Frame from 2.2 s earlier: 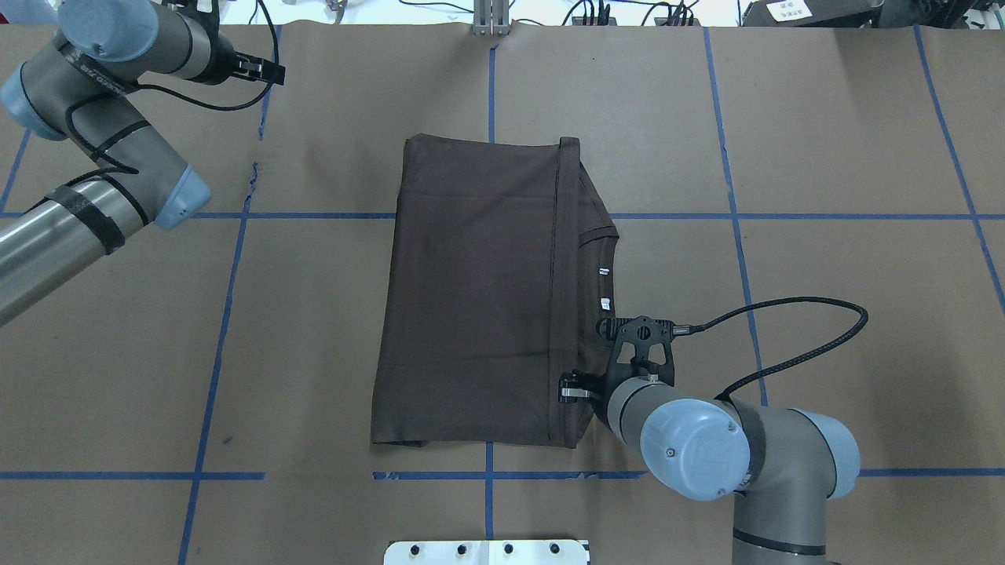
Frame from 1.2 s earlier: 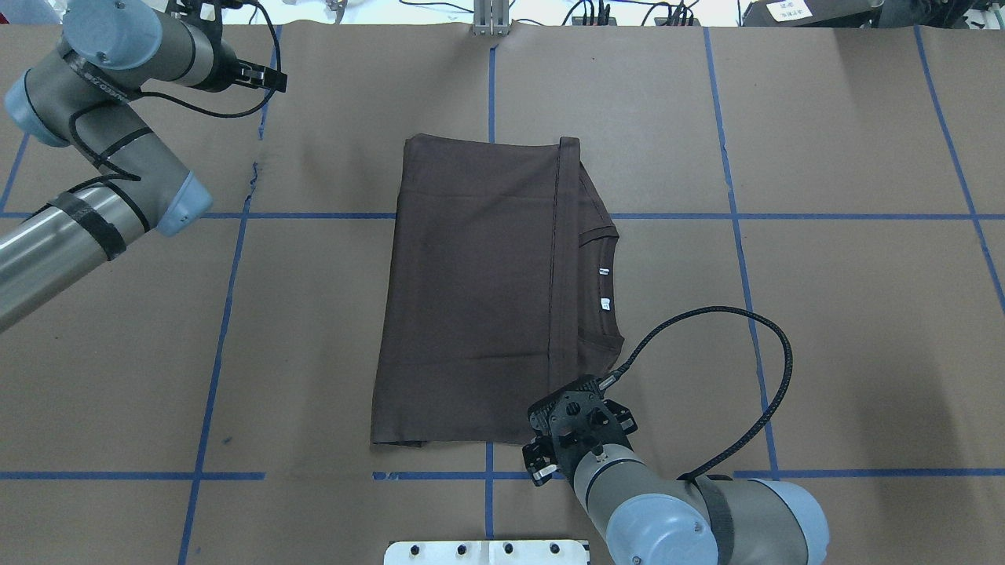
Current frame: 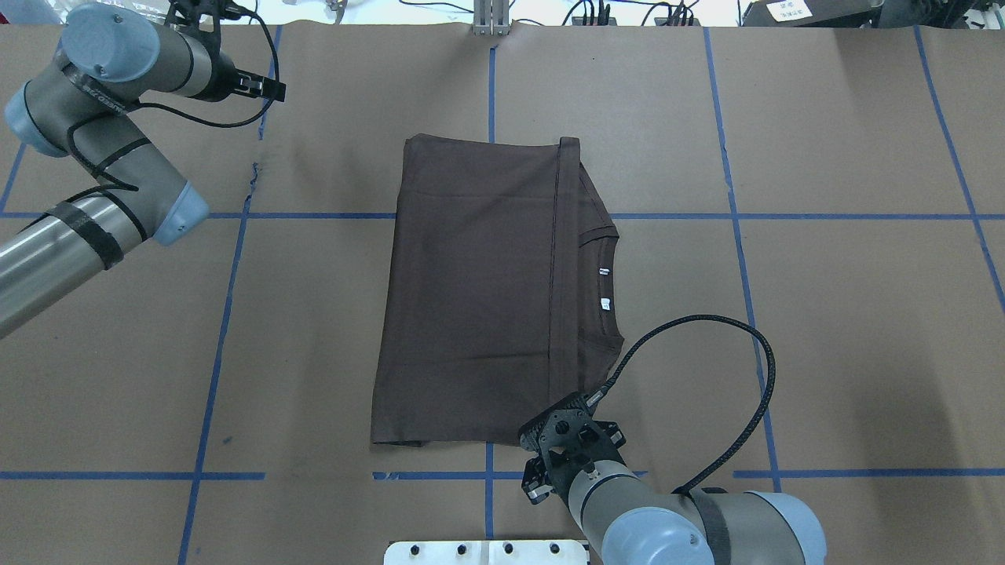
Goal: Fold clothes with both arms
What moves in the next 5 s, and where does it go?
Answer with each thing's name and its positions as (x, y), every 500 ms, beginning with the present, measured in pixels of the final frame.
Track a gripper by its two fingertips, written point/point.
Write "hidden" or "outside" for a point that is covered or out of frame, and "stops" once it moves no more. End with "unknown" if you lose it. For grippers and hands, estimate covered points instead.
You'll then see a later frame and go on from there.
dark brown T-shirt: (490, 292) (490, 292) (491, 292) (505, 303) (511, 308) stops
robot's left gripper: (230, 83)/(281, 95) (229, 85)/(280, 97) (236, 91)/(286, 103) (237, 92)/(287, 105) (238, 92)/(288, 105) (259, 101)/(309, 110) (314, 178)/(364, 179) (320, 315)/(372, 310) (368, 413)/(397, 404) (389, 435)/(415, 427) (387, 441)/(413, 433)
robot's right gripper: (542, 445)/(563, 430) (555, 427)/(556, 426) (577, 415)/(578, 414) (619, 434)/(620, 434) (619, 449)/(622, 448) (594, 424)/(649, 412) (607, 369)/(670, 362) (606, 358)/(668, 354) stops

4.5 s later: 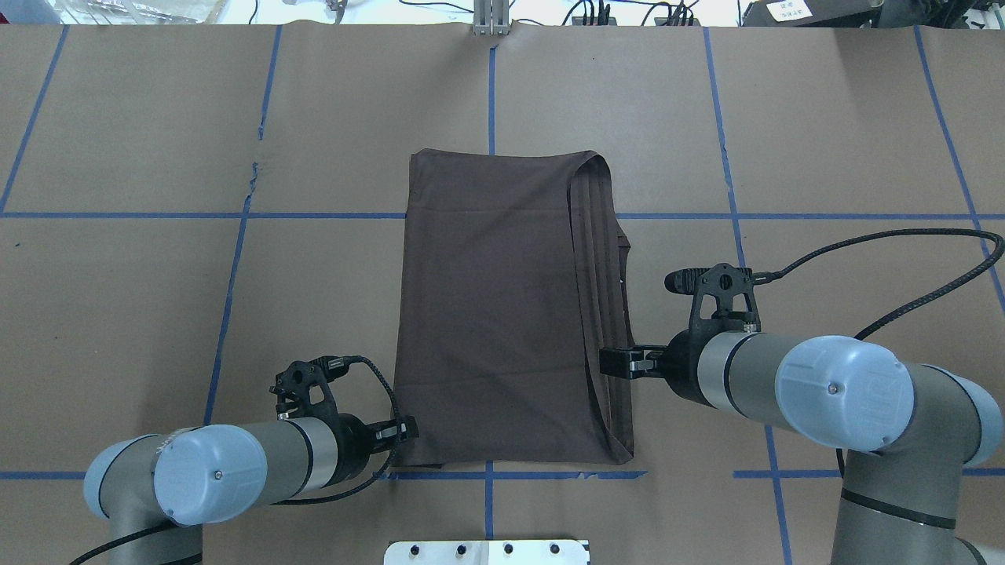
robot's left gripper: (389, 436)/(415, 428) (386, 442)/(413, 434) (391, 450)/(418, 442) (399, 463)/(421, 457) (412, 460)/(414, 459) (413, 459)/(415, 458) stops
robot's right gripper: (607, 355)/(669, 352) (607, 356)/(669, 352) (608, 356)/(670, 353) (608, 356)/(670, 352) (607, 356)/(669, 353) (575, 357)/(634, 365) (575, 398)/(627, 396) (591, 432)/(610, 429) (598, 421)/(613, 417) (601, 420)/(617, 416) (608, 415)/(609, 415)

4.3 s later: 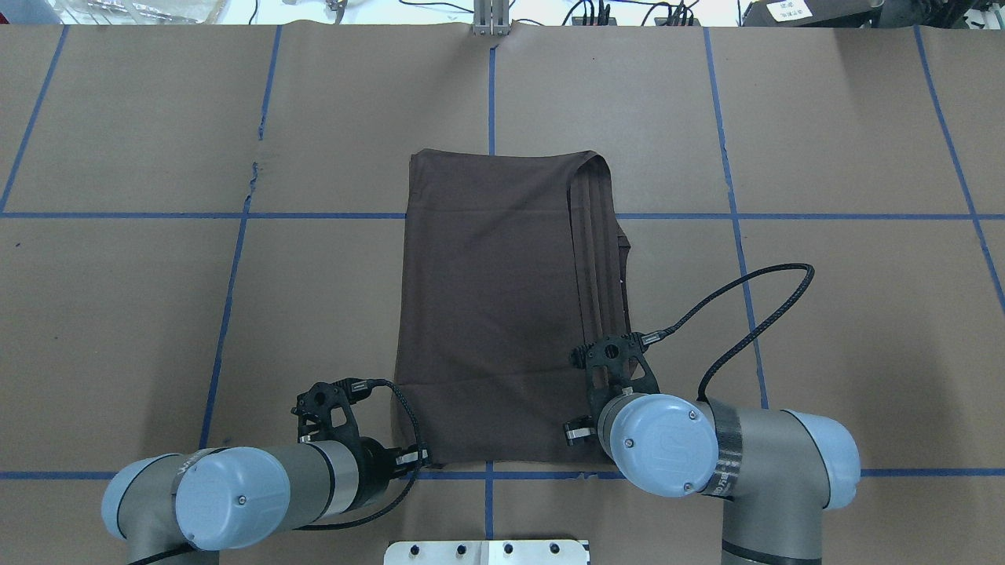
robot's right gripper: (598, 419)/(616, 414) (603, 420)/(615, 416) (616, 412)/(616, 412) (642, 415)/(647, 415) (606, 413)/(656, 410) (575, 394)/(632, 411) (588, 397)/(637, 424) (585, 417)/(634, 444) (581, 427)/(628, 453) (582, 429)/(611, 447) (591, 427)/(594, 429)

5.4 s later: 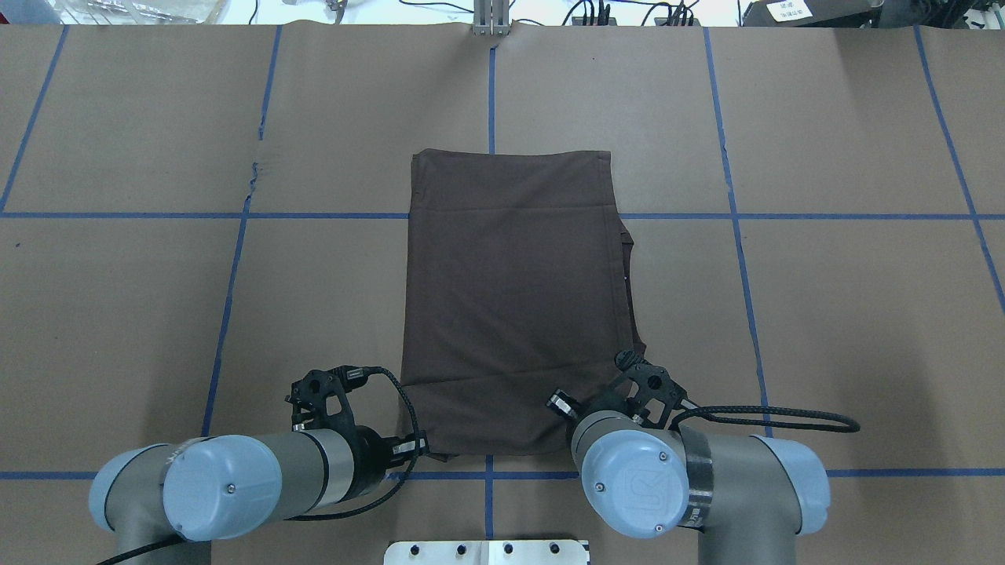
dark brown T-shirt: (518, 308) (506, 350) (499, 351) (497, 335) (496, 326) (496, 321) stops
robot's left gripper: (417, 447)/(420, 447) (394, 461)/(397, 460) (385, 443)/(389, 442) (388, 334)/(391, 333) (400, 265)/(403, 265) (400, 247)/(402, 246) (396, 253)/(398, 253) (381, 247)/(408, 244) (348, 232)/(405, 231) stops
robot's right gripper: (583, 415)/(585, 418) (588, 426)/(591, 429) (602, 446)/(606, 449) (585, 359)/(588, 362) (567, 297)/(570, 299) (556, 273)/(559, 275) (557, 266)/(561, 268) (531, 253)/(573, 273) (509, 285)/(566, 295) (508, 308)/(565, 305) (528, 274)/(583, 271)

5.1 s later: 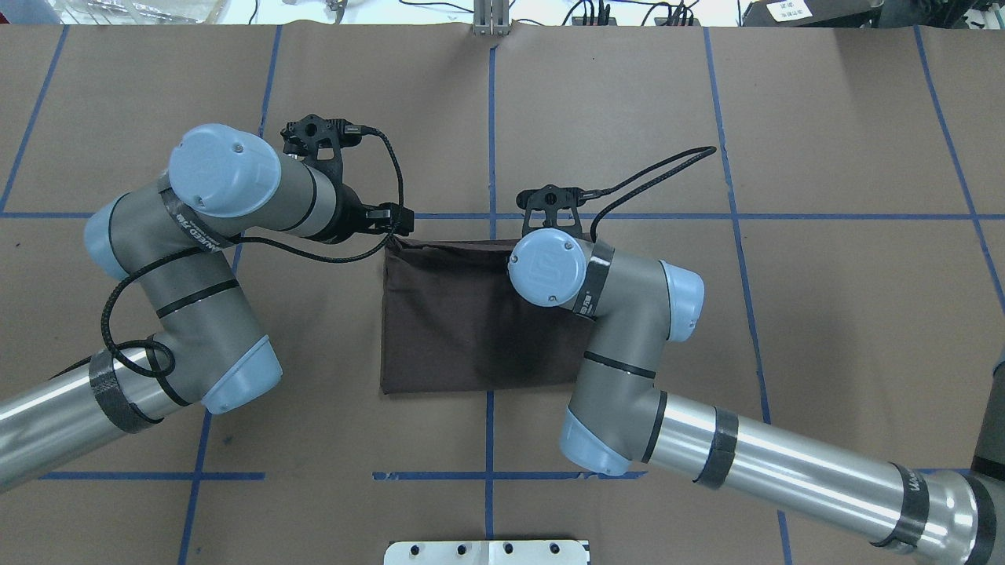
dark brown T-shirt: (496, 315) (520, 272) (529, 256) stops
robot's left gripper: (349, 230)/(405, 229) (349, 230)/(406, 229) (354, 235)/(410, 233) (383, 222)/(437, 217) (379, 190)/(432, 186) (316, 150)/(369, 154) (255, 111)/(313, 122) (18, 60)/(88, 93) outside outside outside
robot's right gripper: (532, 263)/(587, 261) (568, 180)/(622, 181) (570, 129)/(626, 132) (582, 115)/(639, 117) (588, 118)/(645, 121) (592, 122)/(649, 124) (661, 114)/(720, 112) (878, 114)/(943, 98) outside outside outside

